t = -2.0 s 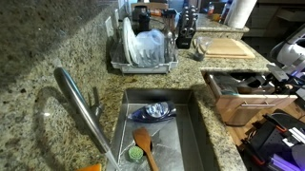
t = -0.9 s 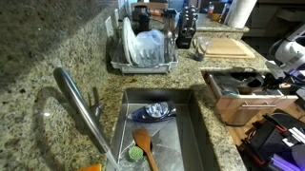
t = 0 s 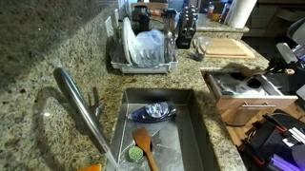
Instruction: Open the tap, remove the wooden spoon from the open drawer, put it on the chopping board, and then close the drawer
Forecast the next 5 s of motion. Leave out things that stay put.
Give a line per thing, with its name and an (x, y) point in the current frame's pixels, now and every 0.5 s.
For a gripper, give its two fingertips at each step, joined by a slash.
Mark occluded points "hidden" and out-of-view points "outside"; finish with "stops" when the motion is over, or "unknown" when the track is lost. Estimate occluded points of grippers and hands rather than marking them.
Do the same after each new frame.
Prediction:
wooden spoon: (263, 72) (277, 41) (276, 38) (273, 38) (269, 37) (261, 36) (253, 39) (244, 38) (238, 43) (236, 45) (236, 45)
gripper: (267, 75)/(265, 72) (280, 44)/(279, 41) (281, 43)/(280, 40) (279, 38)/(278, 36) (275, 41)/(274, 39) (262, 38)/(262, 36) (257, 41)/(256, 39) (246, 40)/(245, 37) (240, 44)/(239, 42) (253, 50)/(247, 47) (261, 51)/(250, 51)

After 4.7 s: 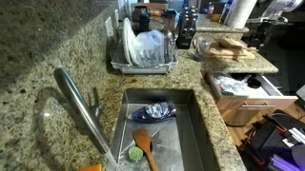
gripper: (258, 50)/(249, 48) (262, 51)/(250, 51) (245, 63)/(232, 64) (248, 69)/(232, 73) (245, 65)/(231, 69) (246, 67)/(235, 69) (241, 71)/(233, 70) (232, 97)/(228, 89) (241, 94)/(239, 85) (244, 106)/(248, 99) (242, 110)/(248, 104)

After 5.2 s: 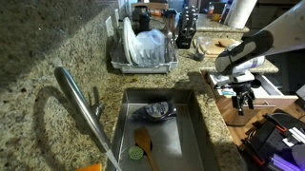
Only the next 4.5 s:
wooden drawer with metal handle: (249, 90) (249, 90) (247, 88) (245, 86) (244, 84) (241, 82) (238, 79) (235, 76) (232, 74) (232, 74)
gripper: (242, 114)/(251, 108) (245, 115)/(255, 108) (241, 112)/(253, 105) (238, 107)/(252, 101) (236, 98)/(250, 95) (234, 95)/(248, 93) (229, 88)/(242, 85) (226, 83)/(239, 80) (220, 78)/(232, 75) (214, 78)/(225, 74)

